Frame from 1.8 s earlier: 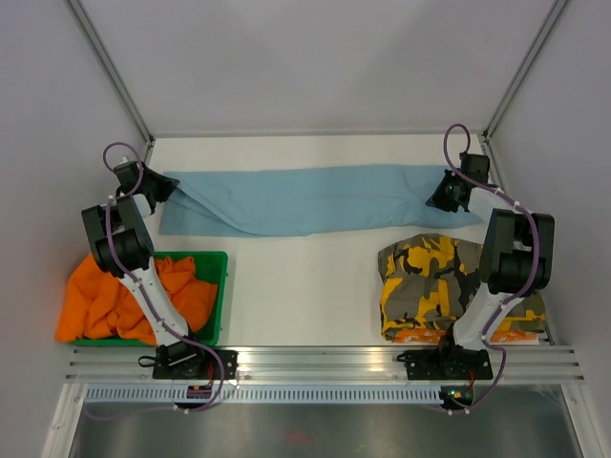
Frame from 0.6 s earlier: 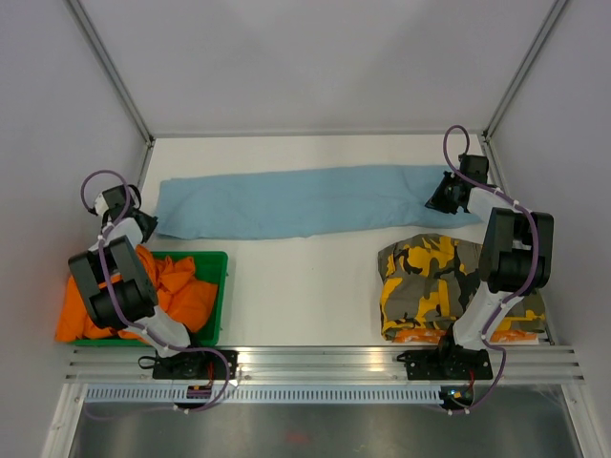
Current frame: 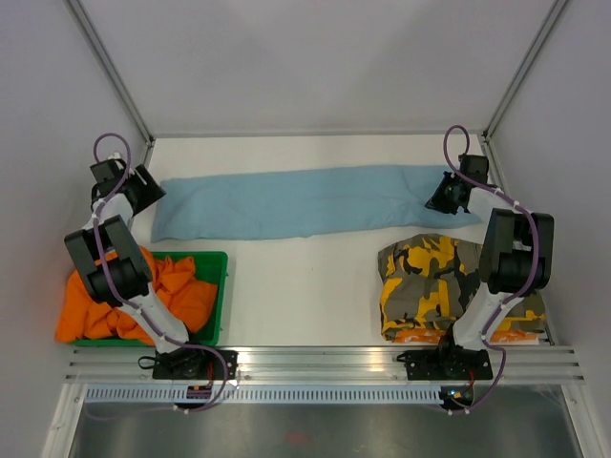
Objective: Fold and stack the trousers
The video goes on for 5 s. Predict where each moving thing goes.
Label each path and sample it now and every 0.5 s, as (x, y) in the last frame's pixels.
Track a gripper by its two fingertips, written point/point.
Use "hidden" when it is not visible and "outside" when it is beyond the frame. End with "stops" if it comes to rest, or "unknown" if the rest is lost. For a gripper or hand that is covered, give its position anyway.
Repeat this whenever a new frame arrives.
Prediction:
light blue trousers: (314, 202) (314, 202) (314, 202) (314, 202) (314, 201) (314, 198) (320, 195) (342, 198) (343, 198) (340, 198) (336, 198)
robot's left gripper: (147, 205)/(165, 193) (155, 217)/(173, 206) (153, 219)/(173, 211) (167, 212)/(172, 211) (164, 205)/(164, 205) (146, 163)/(146, 163) (243, 163)/(243, 163) (298, 183)/(298, 183) (310, 187)/(311, 187) (289, 184)/(315, 178) (218, 204)/(240, 191)
robot's right gripper: (427, 205)/(427, 205) (427, 204)/(428, 205) (427, 204)/(428, 205) (428, 205)/(428, 205) (425, 201)/(428, 203) (361, 196)/(367, 199) (408, 179)/(420, 187) (429, 190)/(444, 199) (428, 195)/(444, 204) (409, 198)/(429, 205) (358, 184)/(377, 188)

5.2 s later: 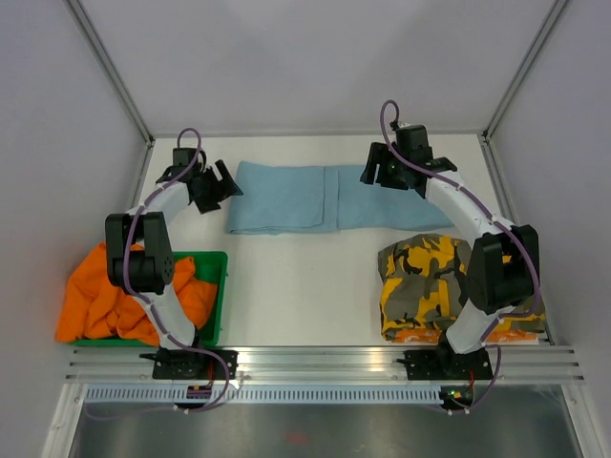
light blue trousers: (336, 198) (336, 198) (332, 198) (278, 190) (289, 184) (290, 184) (282, 187) (273, 190) (272, 190) (279, 187) (299, 189)
robot's left gripper: (221, 206)/(241, 193) (227, 212)/(242, 203) (229, 197)/(229, 197) (177, 150)/(177, 150) (255, 125)/(255, 125) (328, 137)/(328, 137) (293, 141)/(293, 141) (199, 138)/(199, 138) (190, 143)/(190, 143) (207, 140)/(207, 140) (261, 139)/(261, 139)
robot's right gripper: (362, 179)/(383, 182) (386, 177)/(413, 182) (395, 194)/(423, 199) (381, 200)/(407, 206) (401, 183)/(424, 194) (428, 182)/(450, 197) (358, 176)/(374, 186) (270, 171)/(287, 177) (233, 203)/(243, 204) (235, 203)/(243, 204) (293, 176)/(300, 179)

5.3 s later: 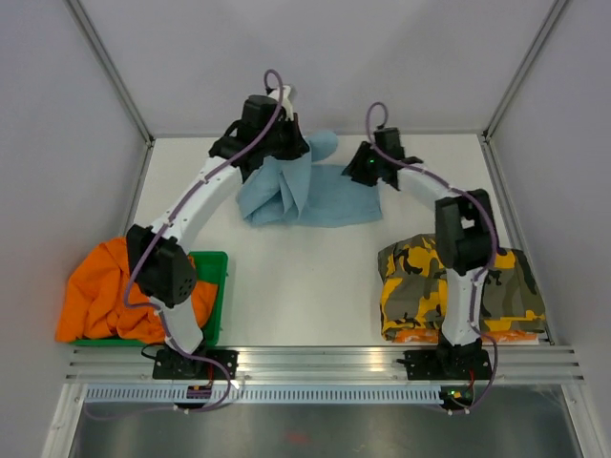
light blue trousers: (309, 190) (315, 191) (320, 193) (324, 193) (324, 195) (324, 196) (324, 196) (324, 195) (327, 194) stops
robot's left gripper: (309, 148)/(309, 148) (351, 176)/(351, 176) (334, 165)/(334, 165) (353, 177)/(353, 177) (362, 190)/(389, 186) (312, 207)/(337, 204) (309, 207)/(332, 210) (331, 209)/(347, 214) (344, 216)/(344, 216) (323, 223)/(336, 227) (304, 245)/(321, 234)
robot's right gripper: (343, 173)/(352, 178) (423, 164)/(431, 173) (342, 178)/(348, 184) (344, 151)/(350, 158) (392, 145)/(398, 153) (366, 169)/(378, 179) (355, 184)/(368, 195) (358, 189)/(365, 194) (366, 173)/(366, 173) (377, 183)/(377, 183) (378, 189)/(378, 189)

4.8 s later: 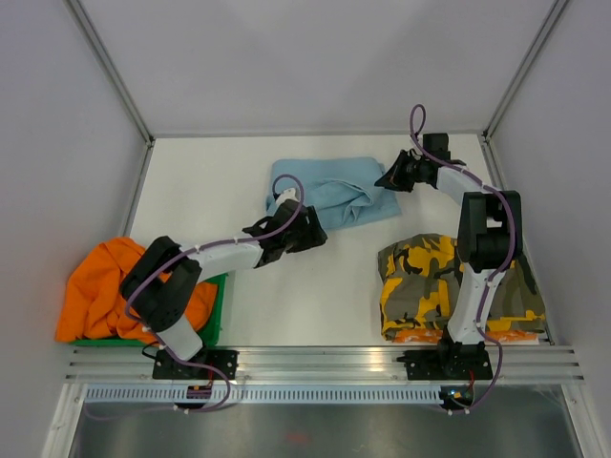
light blue trousers: (331, 193) (331, 193) (331, 192) (333, 191) (343, 186) (344, 187) (343, 188) (343, 189) (343, 192) stops
robot's left gripper: (307, 241)/(326, 235) (309, 238)/(322, 226) (312, 229)/(317, 223) (303, 216)/(303, 216) (287, 189)/(287, 189) (302, 214)/(304, 214) (268, 172)/(290, 162) (289, 180)/(306, 181) (300, 216)/(312, 221) (310, 258)/(317, 263) (272, 220)/(293, 217)
robot's right gripper: (378, 185)/(378, 185) (378, 188)/(378, 188) (378, 188)/(378, 188) (377, 188)/(377, 188) (383, 162)/(383, 162) (387, 180)/(401, 189) (375, 176)/(391, 183) (360, 156)/(373, 158) (360, 179)/(374, 181) (367, 199)/(377, 201) (367, 218)/(374, 219)

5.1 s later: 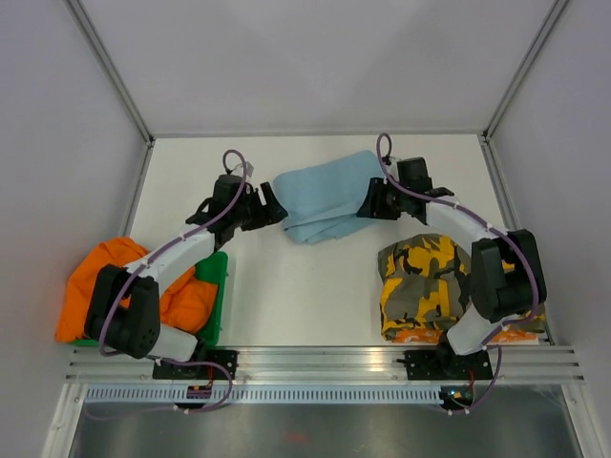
robot's left gripper: (266, 218)/(286, 213) (272, 211)/(285, 199) (282, 205)/(293, 194) (284, 204)/(294, 193) (284, 204)/(294, 193) (284, 203)/(294, 193) (287, 200)/(291, 197) (291, 194)/(291, 194) (294, 198)/(294, 198) (287, 191)/(287, 191) (266, 189)/(286, 178)
robot's right gripper: (357, 214)/(369, 216) (307, 223)/(323, 231) (290, 210)/(299, 215) (293, 214)/(305, 221) (293, 220)/(306, 227) (292, 222)/(304, 229) (301, 220)/(301, 220) (308, 223)/(308, 223) (319, 233)/(319, 233) (303, 223)/(321, 224) (338, 183)/(352, 185)

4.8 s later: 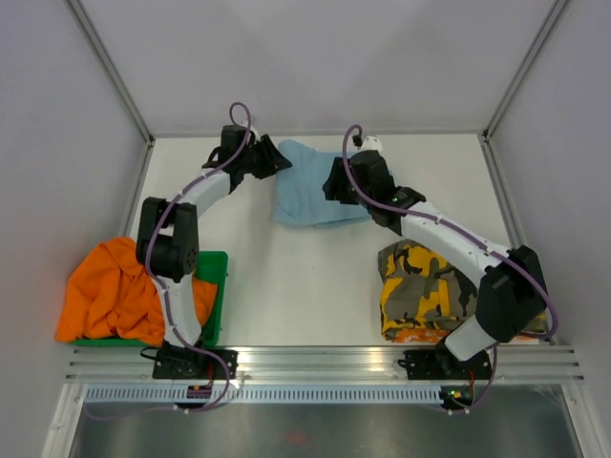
light blue trousers: (334, 187) (331, 191) (330, 192) (328, 194) (320, 200) (313, 206) (312, 208) (312, 208) (310, 210) (306, 218) (306, 221)
robot's left gripper: (282, 169)/(290, 165) (261, 219)/(281, 208) (273, 221)/(281, 214) (274, 224)/(275, 223) (264, 228)/(265, 227) (254, 254)/(260, 242) (246, 249)/(250, 242) (255, 250)/(260, 241) (255, 247)/(255, 247) (257, 267)/(260, 262) (239, 241)/(259, 220)
robot's right gripper: (324, 187)/(342, 189) (341, 199)/(354, 200) (341, 202)/(352, 203) (271, 176)/(289, 172) (265, 197)/(270, 196) (268, 194)/(268, 194) (268, 199)/(268, 199) (267, 199)/(267, 199) (264, 200)/(264, 200) (263, 197)/(263, 197) (282, 161)/(301, 158)

